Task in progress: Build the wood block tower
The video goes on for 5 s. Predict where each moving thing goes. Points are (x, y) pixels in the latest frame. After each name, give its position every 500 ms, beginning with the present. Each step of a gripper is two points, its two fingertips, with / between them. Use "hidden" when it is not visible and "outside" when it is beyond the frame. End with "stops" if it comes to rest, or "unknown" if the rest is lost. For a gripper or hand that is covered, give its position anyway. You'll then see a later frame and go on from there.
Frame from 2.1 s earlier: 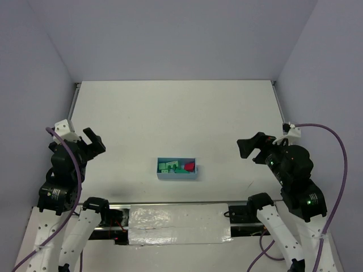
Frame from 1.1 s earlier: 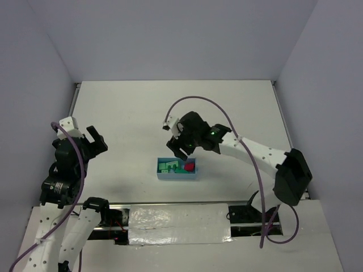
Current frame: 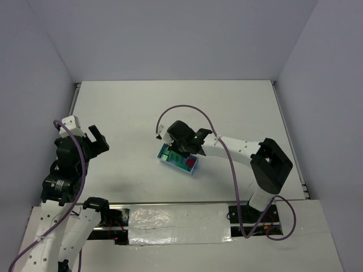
blue plastic box: (178, 159) (191, 132) (183, 135) (184, 141) (184, 141) (181, 143) (173, 146) (176, 143) (191, 135) (201, 129) (209, 128)
small green cube: (164, 158) hidden hidden hidden hidden hidden hidden (101, 158) stops
small green cube: (166, 152) hidden hidden hidden hidden hidden hidden (146, 144) stops
light green notched block: (175, 156) hidden hidden hidden hidden hidden hidden (150, 154) stops
dark green block: (181, 165) hidden hidden hidden hidden hidden hidden (161, 155) stops
red block: (190, 162) hidden hidden (185, 149) (185, 149) (185, 150) hidden (159, 165) stops
robot's right gripper: (182, 151)/(182, 151) (195, 127)/(195, 127) (178, 141)/(183, 133) (169, 128)/(185, 118) (176, 136)/(191, 129) (178, 140)/(189, 135) (157, 149)/(169, 139) (160, 147)/(172, 138) (195, 126)/(205, 127) (203, 123)/(215, 127) (200, 121)/(211, 120)

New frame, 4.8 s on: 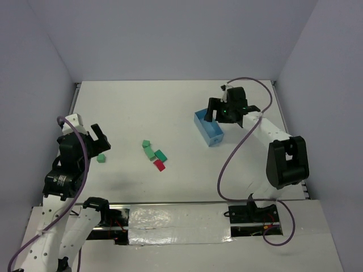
blue plastic box: (209, 128) (210, 128) (246, 104) (260, 97) stops
small green cube: (101, 158) (101, 158) (101, 158) (101, 158) (101, 158) (101, 158) (101, 158) (102, 158) (114, 154) (155, 115) (192, 124)
robot's left gripper: (84, 143)/(105, 136) (84, 143)/(105, 136) (89, 142)/(110, 136) (99, 143)/(120, 139) (98, 143)/(119, 139) (89, 145)/(109, 137) (88, 159)/(104, 147) (96, 160)/(105, 152) (108, 156)/(115, 152) (154, 111)/(161, 109) (188, 122)/(195, 121)
robot's right gripper: (205, 119)/(219, 120) (202, 130)/(205, 129) (238, 101)/(238, 101) (253, 99)/(256, 99) (244, 93)/(261, 94) (187, 88)/(200, 84) (179, 113)/(191, 113) (178, 114)/(190, 113) (181, 112)/(193, 111) (216, 106)/(230, 112) (232, 112)/(249, 119)

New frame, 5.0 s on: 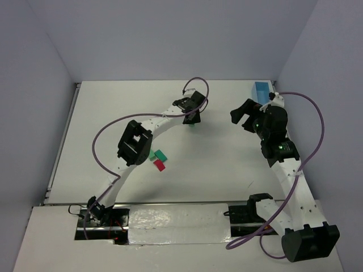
small green cube: (192, 124) hidden hidden (204, 124) (204, 124) (204, 124) (204, 124) (204, 124) (204, 124) (204, 124) hidden
robot's left gripper: (187, 121)/(195, 120) (195, 123)/(202, 121) (192, 127)/(208, 122) (129, 104)/(145, 93) (81, 142)/(102, 131) (79, 146)/(100, 137) (80, 146)/(102, 137) stops
robot's right gripper: (232, 112)/(249, 119) (231, 115)/(248, 122) (230, 116)/(247, 122) (191, 129)/(208, 128) (145, 139)/(161, 135) (138, 140)/(153, 139) (140, 141)/(150, 140) (140, 141)/(145, 141) (136, 145)/(145, 143) (136, 145)/(143, 143) (165, 119)/(172, 120)

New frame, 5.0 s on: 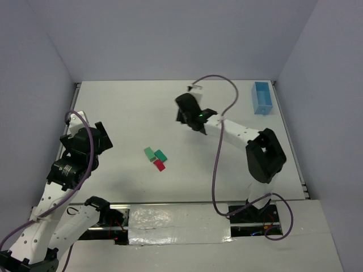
robot's right gripper: (180, 116)/(187, 117) (213, 122)/(219, 124) (213, 123)/(219, 126) (210, 119)/(218, 123) (210, 119)/(218, 123) (211, 118)/(217, 121) (211, 121)/(217, 123) (210, 121)/(218, 125) (206, 113)/(221, 120) (200, 118)/(216, 122) (201, 119)/(218, 123)

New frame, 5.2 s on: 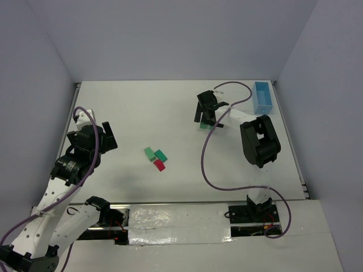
robot's right gripper: (201, 121)/(217, 125) (200, 122)/(216, 125) (201, 122)/(215, 125) (200, 122)/(214, 125) (200, 121)/(213, 124) (199, 120)/(215, 124) (168, 123)/(184, 120) (156, 155)/(166, 148) (156, 156)/(165, 149) (159, 158)/(165, 153) (170, 153)/(174, 149)

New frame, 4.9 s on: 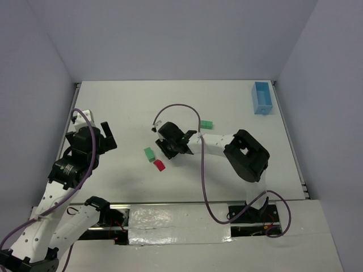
dark green block: hidden (171, 142) (167, 151) (168, 154) (168, 156) (169, 156) (170, 155) (170, 155) (171, 152) (168, 141) (168, 135)
robot's left gripper: (88, 142)/(110, 136) (134, 137)/(149, 134) (161, 149)/(169, 146) (164, 151)/(169, 149) (166, 152)/(168, 151) (166, 154)/(168, 153) (164, 151)/(169, 149) (166, 149)/(168, 149) (166, 148)/(168, 147) (162, 138)/(163, 137) (162, 133)/(164, 132)
robot's right gripper: (167, 154)/(171, 150) (172, 146)/(174, 140) (167, 154)/(168, 147) (169, 159)/(170, 151) (171, 160)/(171, 153) (172, 157)/(172, 150) (172, 158)/(172, 150) (172, 158)/(172, 150) (173, 159)/(175, 144) (175, 136)/(188, 125) (166, 134)/(182, 130)

